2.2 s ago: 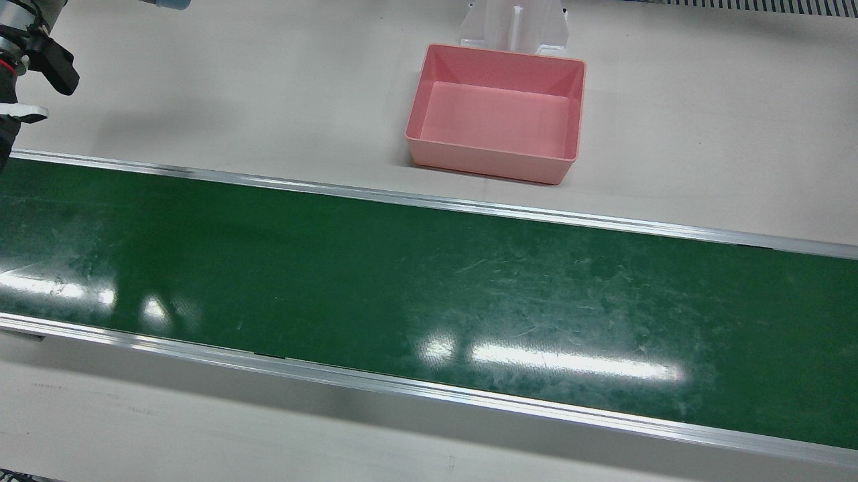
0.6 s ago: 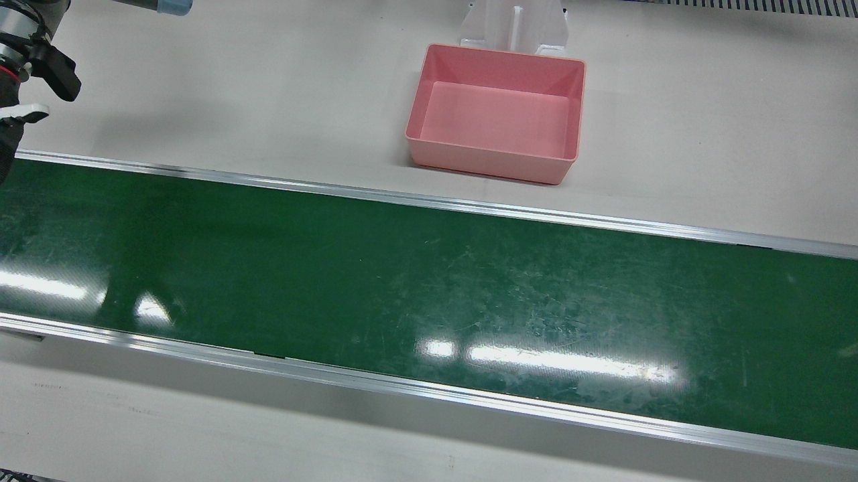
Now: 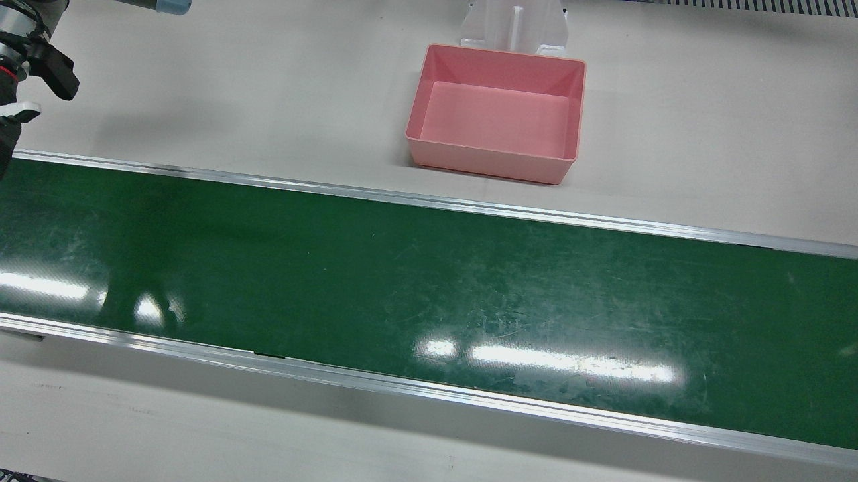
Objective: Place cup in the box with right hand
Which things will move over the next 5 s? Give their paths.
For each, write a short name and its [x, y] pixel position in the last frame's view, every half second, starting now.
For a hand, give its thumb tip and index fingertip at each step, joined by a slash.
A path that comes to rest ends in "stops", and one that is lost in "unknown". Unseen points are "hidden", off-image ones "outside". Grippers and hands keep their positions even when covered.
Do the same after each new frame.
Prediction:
light blue plastic cup: hidden hidden hidden hidden hidden [774, 337] [739, 333] [694, 326] [650, 320] [595, 312] [539, 304]
white five-fingered robot hand: [40, 108]/[0, 208] [40, 105]/[0, 208] [40, 101]/[0, 208] [41, 112]/[0, 216] [41, 128]/[0, 229] [41, 145]/[0, 241] [42, 149]/[0, 242] [42, 148]/[0, 237] [38, 147]/[0, 235] [31, 145]/[0, 233] [24, 143]/[0, 231]

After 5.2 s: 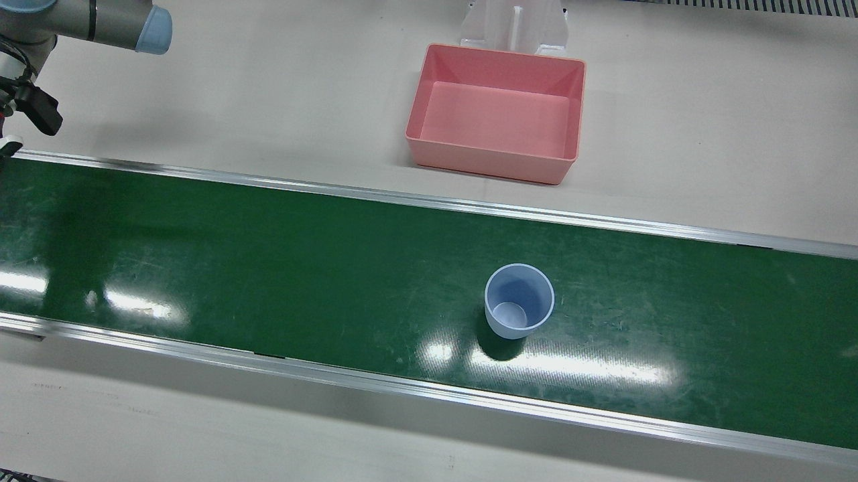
light blue plastic cup: [517, 301] [459, 293] [410, 287] [362, 280] [315, 274] [274, 268] [233, 262] [186, 256] [144, 251] [111, 246] [83, 241]
white five-fingered robot hand: [21, 142]/[0, 230] [24, 147]/[0, 233] [20, 148]/[0, 233] [16, 148]/[0, 234] [13, 149]/[0, 235] [22, 154]/[0, 241] [32, 160]/[0, 246] [50, 164]/[0, 255] [69, 174]/[0, 265] [79, 187]/[4, 273] [73, 200]/[22, 273]

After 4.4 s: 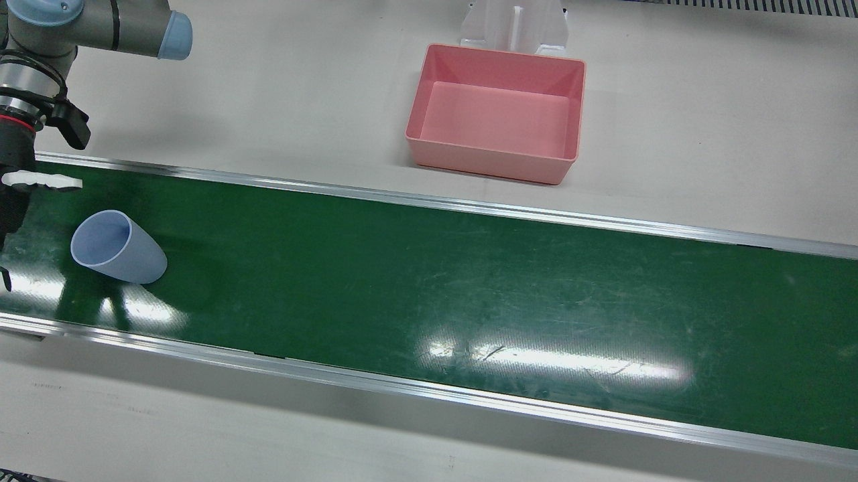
light blue plastic cup: [118, 248] [90, 242] [62, 237] [36, 228] [16, 204] [25, 177] [187, 126] [349, 75] [487, 33] [487, 50] [484, 110]
white five-fingered robot hand: [80, 183]/[0, 273] [75, 197]/[18, 273] [69, 210]/[36, 273] [57, 212]/[44, 267] [26, 174]/[20, 241] [25, 135]/[27, 209] [190, 91]/[202, 147] [354, 47]/[376, 86] [495, 8]/[526, 36] [498, 3]/[535, 49] [484, 1]/[534, 47]

